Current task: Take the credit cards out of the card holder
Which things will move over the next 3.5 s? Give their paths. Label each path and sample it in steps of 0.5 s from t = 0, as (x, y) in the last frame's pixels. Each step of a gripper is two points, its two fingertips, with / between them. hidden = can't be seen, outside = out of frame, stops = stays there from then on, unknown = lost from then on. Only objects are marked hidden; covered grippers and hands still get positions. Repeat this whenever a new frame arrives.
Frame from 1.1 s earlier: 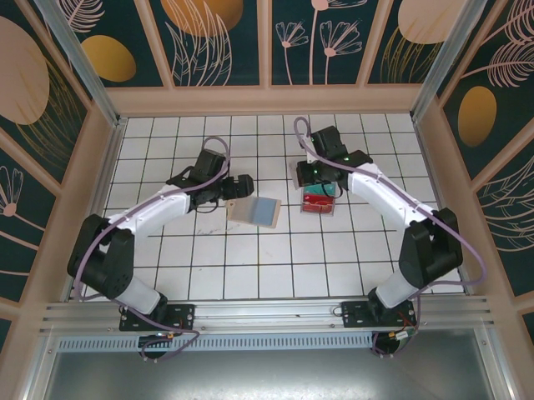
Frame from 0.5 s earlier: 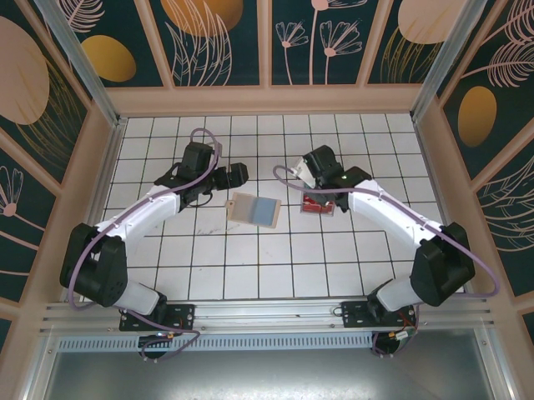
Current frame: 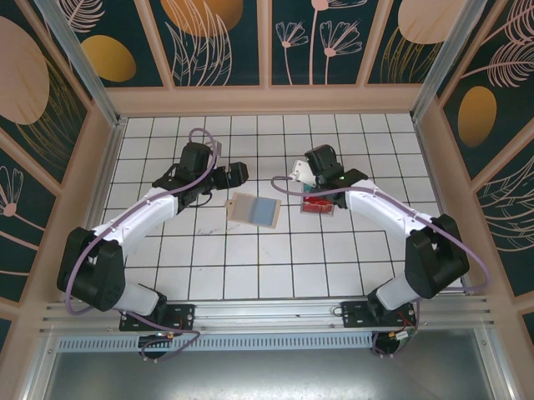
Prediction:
left gripper: (248, 178)/(245, 168) (247, 178)/(245, 167) (247, 177)/(244, 167) (232, 171)/(226, 159) (185, 169)/(137, 188) (163, 175)/(117, 197) (170, 183)/(127, 192) (175, 182)/(132, 188)
right gripper: (322, 185)/(323, 181) (321, 183)/(322, 179) (321, 182)/(323, 176) (327, 169)/(343, 164) (353, 170)/(403, 180) (357, 175)/(404, 186) (359, 181)/(402, 187) (360, 181)/(401, 185)

